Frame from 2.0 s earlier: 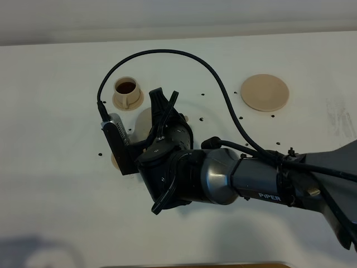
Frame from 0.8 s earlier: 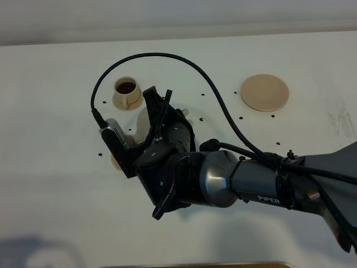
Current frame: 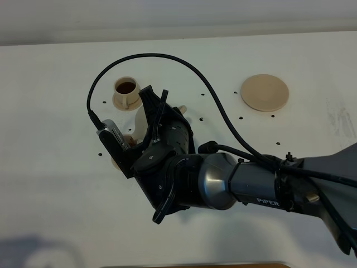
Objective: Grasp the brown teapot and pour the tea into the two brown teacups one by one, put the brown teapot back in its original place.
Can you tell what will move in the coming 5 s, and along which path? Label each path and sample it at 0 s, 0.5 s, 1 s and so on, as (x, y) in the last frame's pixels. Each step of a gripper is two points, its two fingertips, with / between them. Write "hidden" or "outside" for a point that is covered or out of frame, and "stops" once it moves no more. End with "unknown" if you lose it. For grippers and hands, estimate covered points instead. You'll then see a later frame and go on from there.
brown teapot: (155, 122) (153, 122) (151, 121) (148, 120) (147, 119) stops
black robot gripper: (174, 110)/(178, 115) (172, 110)/(177, 115) (170, 109)/(174, 113) (166, 108)/(171, 112) (165, 106)/(170, 109) (166, 104)/(170, 108) (166, 103)/(170, 107) (165, 104)/(169, 108) (164, 103)/(169, 107) stops

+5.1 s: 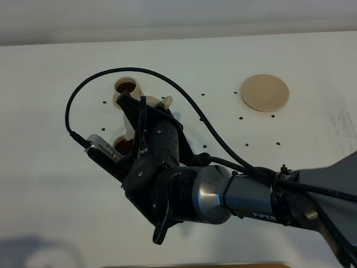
brown teapot: (145, 117) (145, 119) (151, 127) (168, 117) (167, 136) (163, 161) (194, 125) (224, 90) (261, 68) (263, 77) (264, 82)
black robot gripper: (161, 103)/(166, 106) (162, 104)/(167, 108) (173, 120)/(176, 126) (187, 122)/(186, 128) (186, 143)/(183, 148) (183, 166)/(179, 171) (214, 133)/(209, 137) (244, 101)/(239, 104) (277, 82)/(272, 84) (277, 92)/(272, 94) (277, 97)/(272, 99)

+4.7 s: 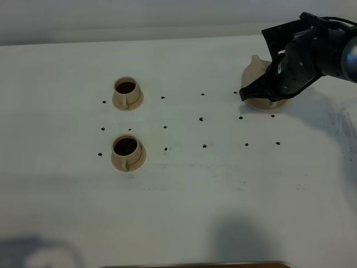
black robot gripper: (277, 95)/(271, 97) (278, 98)/(272, 100) (279, 99)/(273, 101) (285, 99)/(271, 104) (292, 95)/(272, 102) (307, 64)/(288, 72) outside outside outside outside outside

